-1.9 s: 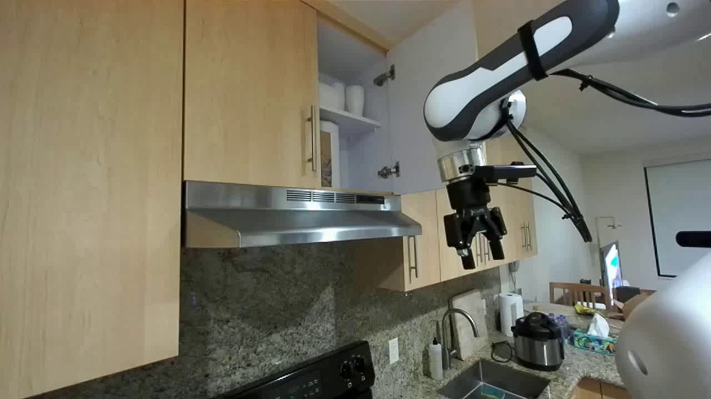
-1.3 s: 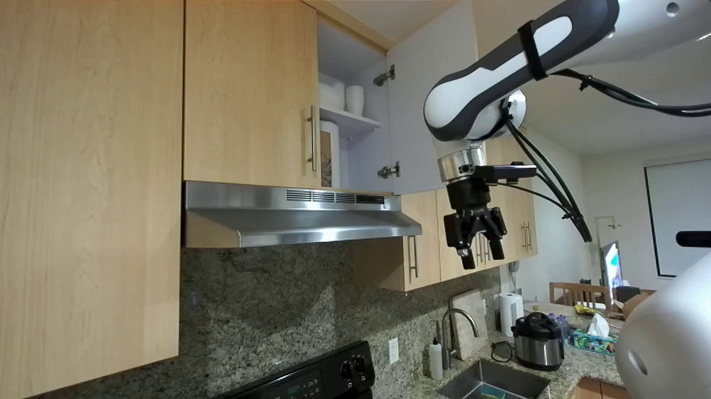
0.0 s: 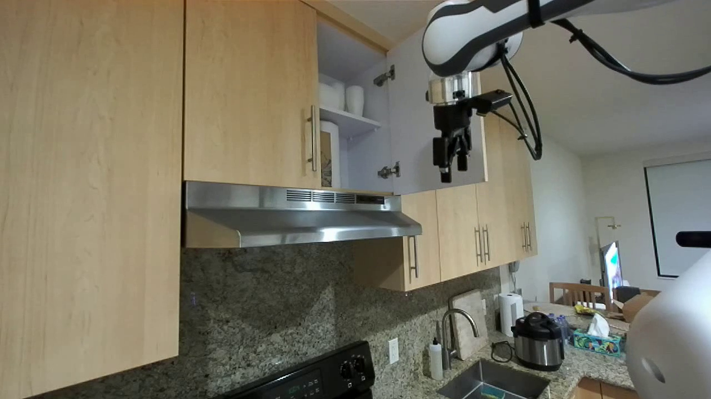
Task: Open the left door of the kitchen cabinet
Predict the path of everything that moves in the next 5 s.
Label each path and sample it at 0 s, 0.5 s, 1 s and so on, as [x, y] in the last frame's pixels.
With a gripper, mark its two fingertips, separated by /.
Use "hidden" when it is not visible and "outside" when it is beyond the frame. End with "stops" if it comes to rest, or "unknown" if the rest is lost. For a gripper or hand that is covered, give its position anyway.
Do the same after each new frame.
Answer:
gripper: [463, 171]/[448, 183] [436, 154]/[428, 164] [435, 155]/[427, 165] [395, 145]/[386, 155] [370, 120]/[357, 127] [363, 125]/[351, 129] [363, 127]/[352, 130] [365, 109]/[353, 111] [373, 120]/[364, 117] [374, 124]/[366, 120] [360, 124]/[350, 119]

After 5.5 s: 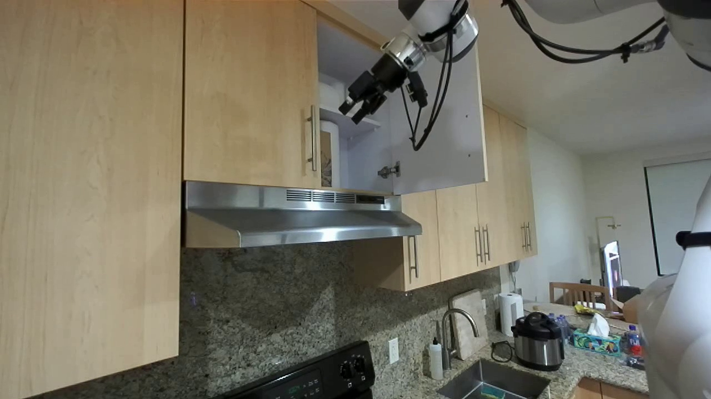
gripper: [354, 122]/[342, 113] [362, 129]/[346, 117] [361, 129]/[344, 117] [343, 117]/[322, 103] [336, 110]/[313, 95] [340, 115]/[317, 102] [340, 130]/[317, 116] [341, 140]/[321, 126] [338, 157]/[320, 144] [327, 147]/[312, 132] [324, 140]/[309, 124]

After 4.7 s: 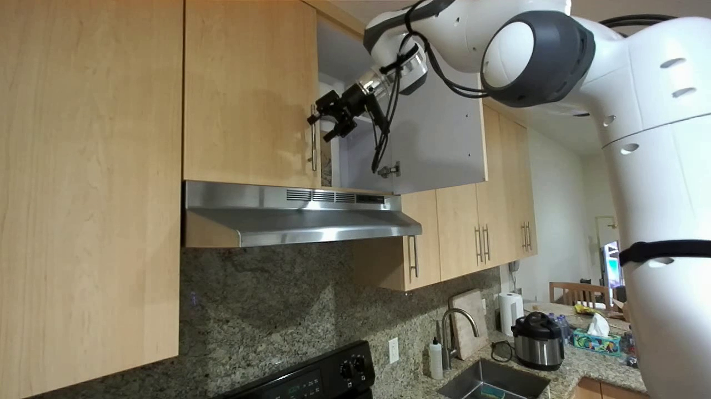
gripper: [325, 141]/[310, 124] [323, 137]/[308, 121] [317, 127]/[302, 109] [314, 129]/[298, 112] [313, 133]/[299, 115] [313, 133]/[303, 113] [311, 134]/[303, 117] [312, 133]/[308, 120] [313, 133]/[311, 120] [312, 133]/[307, 120] [313, 132]/[305, 120]

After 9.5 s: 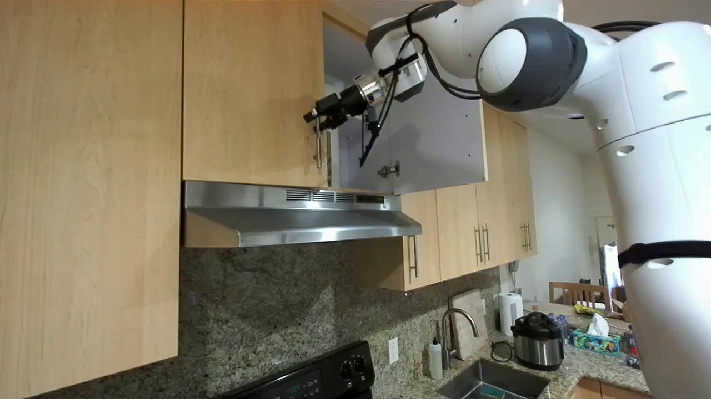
gripper: [314, 131]/[305, 121] [319, 127]/[311, 117] [323, 122]/[321, 113] [325, 119]/[321, 111] [324, 118]/[319, 111] [326, 117]/[320, 110] [326, 114]/[319, 107] [325, 108]/[315, 100] [325, 106]/[316, 97] [325, 100]/[316, 91] [325, 95]/[313, 89]

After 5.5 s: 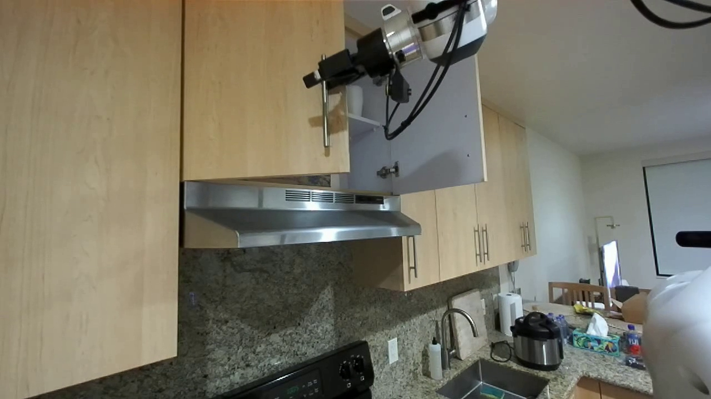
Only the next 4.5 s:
gripper: [321, 87]/[306, 83] [319, 83]/[299, 77] [316, 76]/[293, 70] [305, 55]/[278, 44] outside outside outside [433, 21]/outside [405, 83]/[387, 70] [382, 100]/[371, 87]

